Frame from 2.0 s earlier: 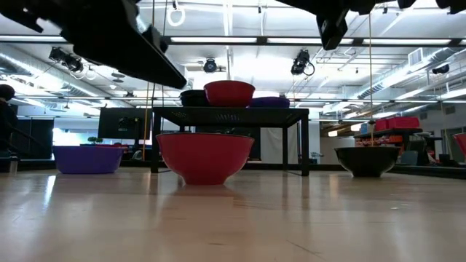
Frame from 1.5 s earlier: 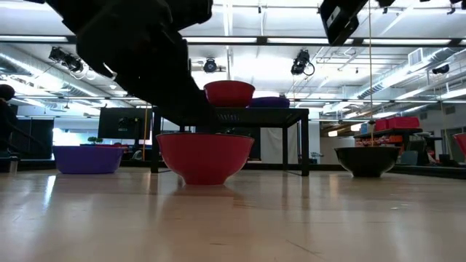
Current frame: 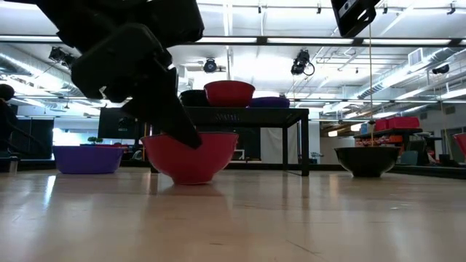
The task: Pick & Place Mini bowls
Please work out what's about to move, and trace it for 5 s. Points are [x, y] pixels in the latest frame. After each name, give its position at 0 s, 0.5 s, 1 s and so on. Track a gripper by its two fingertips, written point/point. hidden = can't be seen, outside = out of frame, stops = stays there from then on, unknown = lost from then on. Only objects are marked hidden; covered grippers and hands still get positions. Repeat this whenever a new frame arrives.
red bowl: [189, 157] [192, 142] [215, 63] [229, 25] [231, 50] [233, 72] [231, 82] [230, 85] stops
robot's left gripper: [196, 146]/[196, 147] [194, 119]/[194, 119] [200, 18]/[200, 17] outside [242, 37]/[242, 37] [246, 61]/[246, 61] [243, 77]/[243, 77] [243, 77]/[243, 77] [242, 78]/[243, 78] stops

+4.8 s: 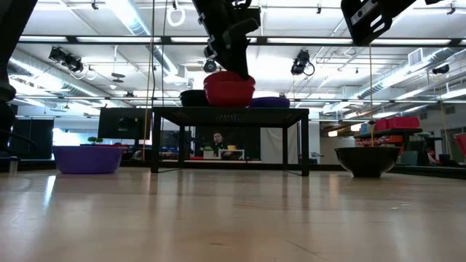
red bowl: [465, 153] [465, 153] [465, 153] [465, 153] [465, 153] [465, 153] [465, 153] [465, 153] [465, 153] [455, 150] [402, 136]
robot's left gripper: [242, 80]/[246, 80] [241, 82]/[242, 82] [237, 66]/[242, 63] [235, 65]/[236, 64] [238, 76]/[238, 76] [227, 25]/[227, 24] [219, 54]/[220, 53] [211, 71]/[211, 71] [215, 79]/[215, 78] stops

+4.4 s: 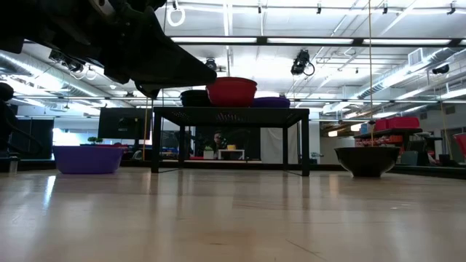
red bowl: [465, 153] [412, 139] [359, 125] [253, 21] [248, 17] [242, 14] [233, 18] [215, 33] [222, 42] [228, 32] [233, 48]
robot's left gripper: [215, 79]/[215, 79] [215, 80]/[214, 79] [226, 28]/[225, 24] outside outside outside outside outside [223, 19]/[223, 19] [228, 17]/[228, 17] [230, 47]/[230, 47]
robot's right gripper: outside outside [387, 87]/[385, 87] outside outside outside outside outside outside outside [334, 33]/[334, 35]

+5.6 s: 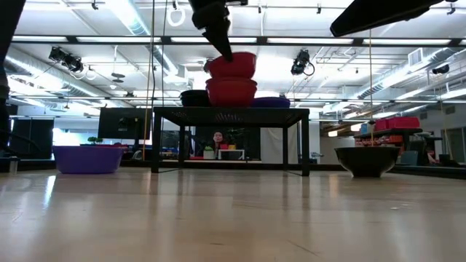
red bowl: [232, 68] [231, 76] [231, 79] stops
robot's left gripper: [231, 60]/[231, 60] [230, 67]/[230, 67] [230, 71]/[230, 72] [228, 72]/[228, 72] [228, 72]/[228, 72] [229, 71]/[228, 72] [233, 66]/[232, 67] [219, 43]/[219, 43] [144, 60]/[144, 60] [70, 123]/[77, 124] [56, 139]/[69, 141]
robot's right gripper: [334, 33]/[333, 35] [333, 32]/[333, 34] [333, 32]/[333, 33] [333, 31]/[333, 33] [333, 31]/[332, 33] [333, 31]/[332, 33] [333, 32]/[333, 33] [333, 48]/[333, 50] [324, 31]/[324, 35] [310, 36]/[309, 39] [299, 42]/[298, 44]

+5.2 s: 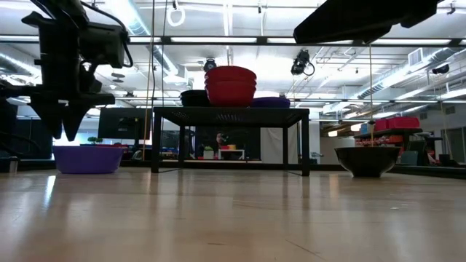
purple bowl: [89, 159] [89, 159] [89, 159] [90, 159] [104, 146] [134, 112] [165, 79] [248, 59] [297, 63] [295, 73] [294, 77]
robot's left gripper: [56, 140]/[68, 141] [58, 142]/[71, 143] [56, 157]/[69, 157] [59, 152]/[70, 153] [63, 153]/[64, 153] [62, 134]/[63, 133] [104, 93]/[104, 93] [234, 63]/[234, 63] [272, 74]/[272, 74] [265, 81]/[265, 81] [265, 81]/[266, 81]
robot's right gripper: [298, 39]/[297, 41] [296, 35]/[296, 38] [292, 24]/[292, 27] [292, 23]/[292, 26] [293, 23]/[292, 26] outside outside outside [367, 4]/[341, 14] [337, 58]/[320, 55] [339, 68]/[329, 65]

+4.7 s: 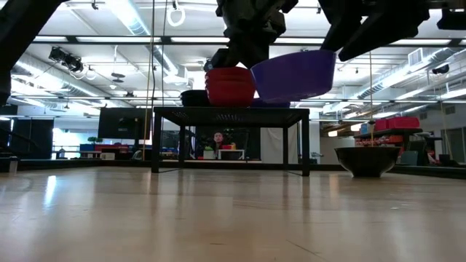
purple bowl: [293, 76] [294, 78] [295, 80] [297, 77] [334, 94] [380, 101] [358, 89] [299, 75] [269, 85] [272, 91] [273, 98]
robot's left gripper: [265, 81]/[265, 81] [266, 80]/[266, 80] [266, 78]/[266, 78] [267, 76]/[267, 76] [291, 66]/[294, 62] [271, 66]/[276, 65] [263, 105]/[268, 104] [238, 140]/[243, 137] [235, 138]/[240, 135] stops
robot's right gripper: [339, 61]/[322, 57] [339, 70]/[332, 68] [344, 78]/[332, 73] [341, 82]/[334, 78] [376, 83]/[375, 83] [448, 105]/[447, 105] [383, 85]/[383, 85] [298, 70]/[298, 70] [271, 81]/[271, 81] [273, 87]/[273, 87] [275, 95]/[275, 95]

